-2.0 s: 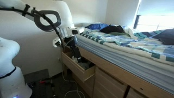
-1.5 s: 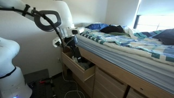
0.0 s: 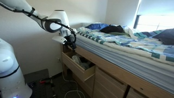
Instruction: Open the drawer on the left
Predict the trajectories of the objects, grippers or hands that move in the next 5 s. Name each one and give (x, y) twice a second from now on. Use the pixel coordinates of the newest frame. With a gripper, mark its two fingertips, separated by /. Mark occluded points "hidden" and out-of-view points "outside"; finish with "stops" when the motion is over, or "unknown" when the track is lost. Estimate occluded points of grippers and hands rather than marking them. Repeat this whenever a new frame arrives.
gripper: (74, 52)/(68, 49) (68, 52)/(62, 50) (69, 54)/(62, 52) (69, 55)/(64, 52) (71, 56)/(66, 54) (71, 57)/(66, 55) (73, 58)/(68, 56) (74, 59)/(69, 57) (75, 60)/(70, 57) (75, 61)/(72, 59) (75, 58)/(75, 58)

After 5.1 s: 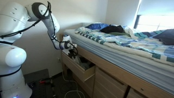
wooden drawer with clothes: (79, 66) (79, 66) (79, 66) (77, 67) (76, 68) (75, 69) (74, 70) stops
gripper: (75, 58)/(75, 58) (74, 60)/(74, 60) (74, 61)/(74, 61) (70, 61)/(70, 61) (67, 62)/(67, 62) (65, 62)/(64, 62) (62, 63)/(62, 63) (59, 63)/(59, 63) (60, 58)/(60, 58) (60, 51)/(60, 51) (61, 46)/(59, 46)

